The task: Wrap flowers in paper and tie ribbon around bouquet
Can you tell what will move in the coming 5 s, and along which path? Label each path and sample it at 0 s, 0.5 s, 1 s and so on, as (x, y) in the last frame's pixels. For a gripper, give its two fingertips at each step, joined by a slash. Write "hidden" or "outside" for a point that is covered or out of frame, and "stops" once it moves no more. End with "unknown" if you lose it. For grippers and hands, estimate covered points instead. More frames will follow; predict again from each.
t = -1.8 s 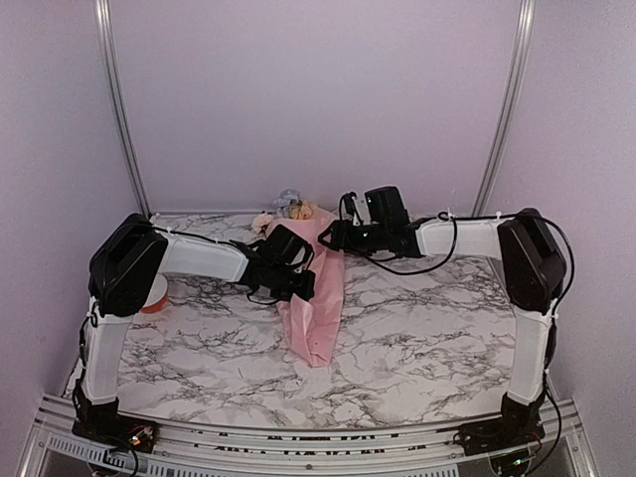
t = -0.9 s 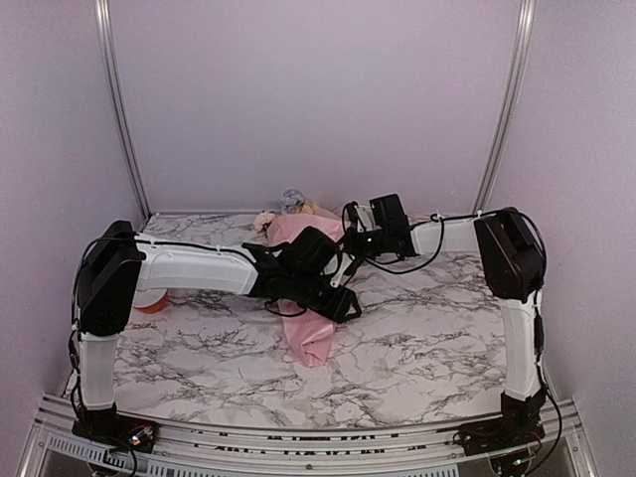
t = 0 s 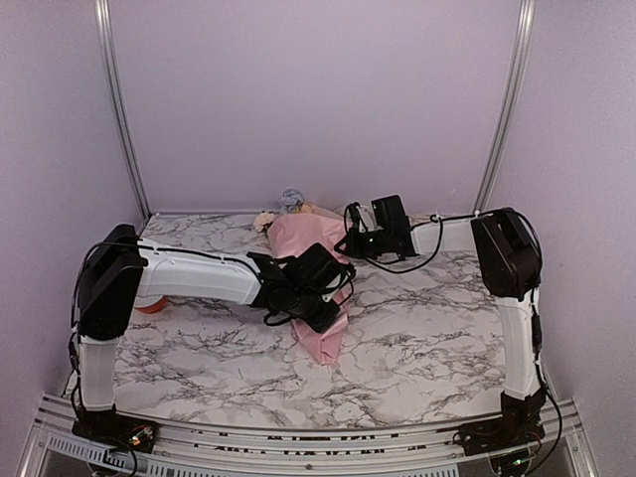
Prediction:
robot's left gripper: (325, 309)/(329, 313) (329, 333)/(333, 339) (329, 334)/(333, 340) (328, 331)/(334, 341) (333, 342)/(339, 355) (341, 372)/(343, 386) (299, 297)/(308, 305) (272, 308)/(283, 313) (336, 314)/(344, 325) (332, 334)/(339, 345) (333, 335)/(340, 346)
robot's right gripper: (337, 248)/(337, 248) (336, 247)/(339, 247) (352, 229)/(371, 231) (335, 286)/(349, 286) (339, 291)/(339, 291) (340, 290)/(340, 290) (340, 290)/(340, 290) (339, 290)/(339, 290) (339, 290)/(339, 290) (364, 252)/(369, 252) (434, 217)/(447, 220)

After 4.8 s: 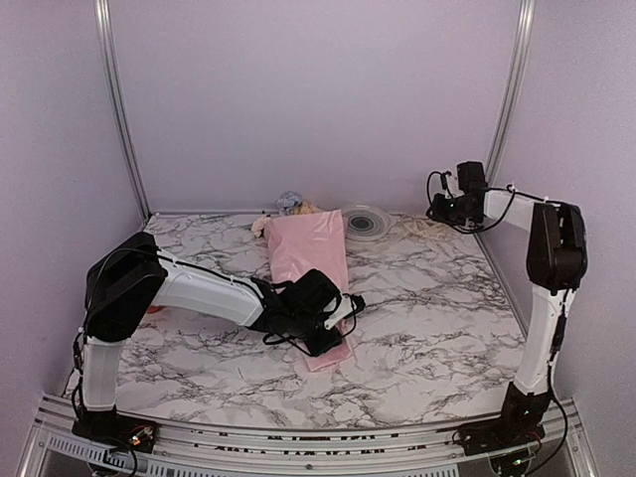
cream printed ribbon: (425, 227) (425, 227) (425, 227) (415, 221) (408, 221) (419, 281) (416, 310) (413, 313) (413, 312) (418, 295) (448, 216)
robot's right gripper: (425, 214)/(433, 217) (427, 227)/(443, 230) (434, 232)/(434, 232) (427, 177)/(427, 177) (421, 159)/(421, 159) (427, 231)/(435, 232) (408, 271)/(429, 267) (414, 311)/(424, 309) (409, 318)/(417, 317) (421, 264)/(421, 264) (485, 67)/(485, 67)

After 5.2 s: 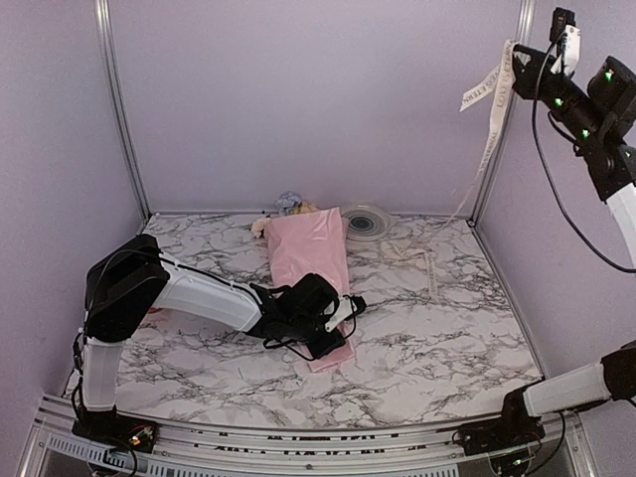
cream printed ribbon: (464, 179) (406, 271) (390, 323) (390, 329) (390, 329) (390, 329) (390, 329) (390, 329) (390, 329) (384, 333) (370, 338)
robot's left gripper: (334, 334)/(341, 345) (335, 334)/(342, 345) (335, 334)/(342, 345) (335, 334)/(342, 345) (336, 333)/(343, 345) (335, 334)/(343, 346) (330, 338)/(341, 355) (353, 363)/(363, 382) (366, 359)/(370, 367) (354, 373)/(354, 374) (309, 370)/(309, 370)
robot's right gripper: (497, 50)/(497, 50) (384, 255)/(384, 255) (366, 331)/(383, 331) (357, 270)/(385, 270) (332, 297)/(353, 296) (329, 294)/(333, 296) (332, 297)/(332, 297) (332, 298)/(332, 298) (332, 297)/(332, 297) (333, 294)/(333, 294) (331, 286)/(331, 286)

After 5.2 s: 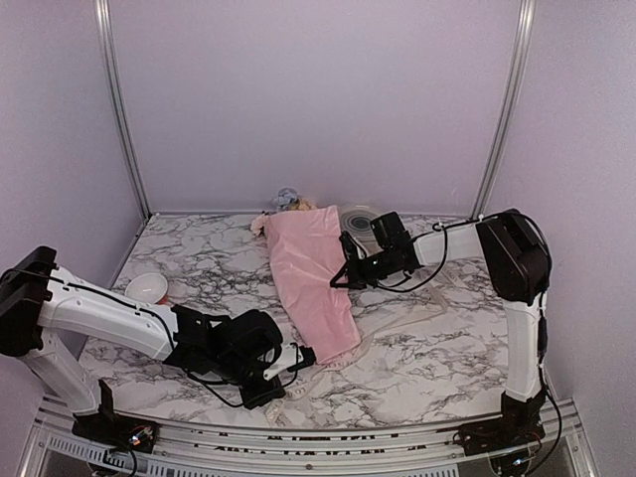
flower bouquet in pink paper: (311, 274) (310, 267) (309, 265) (309, 264) (309, 261) (311, 269) (312, 276) (314, 282) (317, 284) stops
cream printed ribbon: (364, 341) (364, 337) (364, 331) (363, 324) (363, 309) (339, 296) (314, 283) (308, 275) (334, 287) (350, 288) (357, 285)
robot's left gripper: (283, 396)/(284, 396) (263, 375)/(263, 375) (262, 360)/(262, 360) (245, 335)/(245, 335) (235, 306)/(235, 306) (219, 280)/(219, 281) (188, 211)/(189, 211) (252, 192)/(252, 193) (320, 284)/(320, 284) (327, 296)/(327, 296) (326, 297)/(326, 297)
robot's right gripper: (331, 285)/(331, 285) (329, 277)/(329, 277) (328, 274)/(328, 274) (328, 271)/(328, 271) (328, 268)/(328, 268) (332, 273)/(332, 273) (336, 293)/(336, 293) (332, 298)/(332, 298) (333, 304)/(333, 304) (338, 300)/(341, 301) (415, 251)/(430, 256)

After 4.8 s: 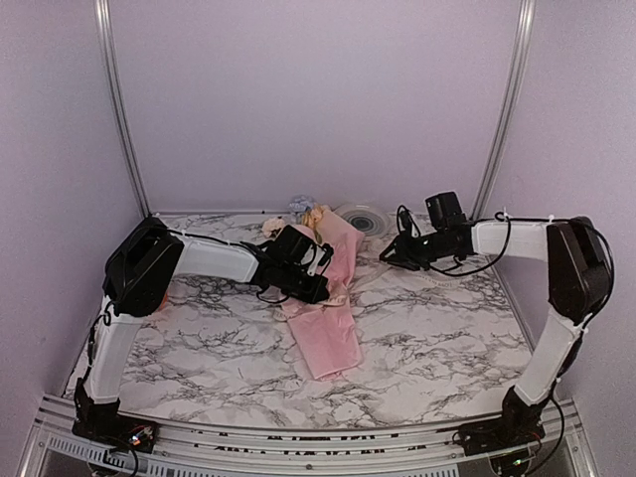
cream printed ribbon: (356, 285) (358, 284) (360, 284) (354, 287) (347, 290) (338, 310) (322, 310) (322, 303) (329, 297) (337, 292) (335, 293)
robot's left gripper: (326, 297)/(326, 297) (326, 298)/(326, 298) (325, 298)/(326, 298) (325, 297)/(325, 298) (325, 297)/(325, 298) (325, 297)/(325, 297) (308, 269)/(308, 269) (298, 218)/(299, 218) (348, 170)/(349, 170) (384, 194)/(384, 194) (343, 221)/(344, 221)
robot's right gripper: (380, 258)/(387, 262) (413, 274)/(434, 276) (431, 279)/(432, 279) (497, 152)/(498, 152) (345, 212)/(345, 212) (312, 315)/(312, 315) (328, 321)/(328, 321) (324, 297)/(324, 297) (312, 272)/(312, 272) (306, 274)/(308, 274) (316, 273)/(320, 275)

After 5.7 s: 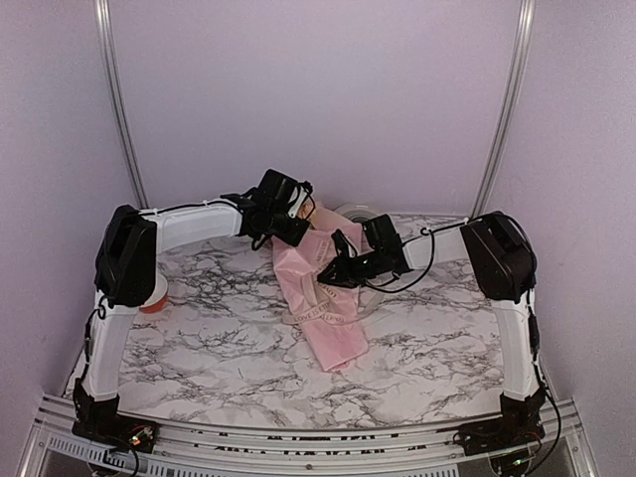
cream printed ribbon: (328, 299) (328, 299) (328, 299) (328, 299) (324, 286) (320, 279) (318, 284) (317, 289) (316, 293) stops
robot's left gripper: (282, 219)/(303, 232) (314, 277)/(314, 305) (325, 299)/(324, 311) (320, 304)/(319, 315) (307, 291)/(307, 291) (302, 246)/(302, 246) (303, 241)/(303, 241) (294, 260)/(294, 260) (299, 270)/(299, 270) stops
robot's right gripper: (320, 279)/(325, 281) (320, 279)/(325, 281) (321, 280)/(326, 282) (321, 281)/(326, 283) (323, 282)/(328, 284) (324, 287)/(330, 289) (322, 291)/(327, 293) (330, 282)/(335, 283) (358, 257)/(363, 259) (324, 266)/(328, 267) (313, 277)/(318, 277)

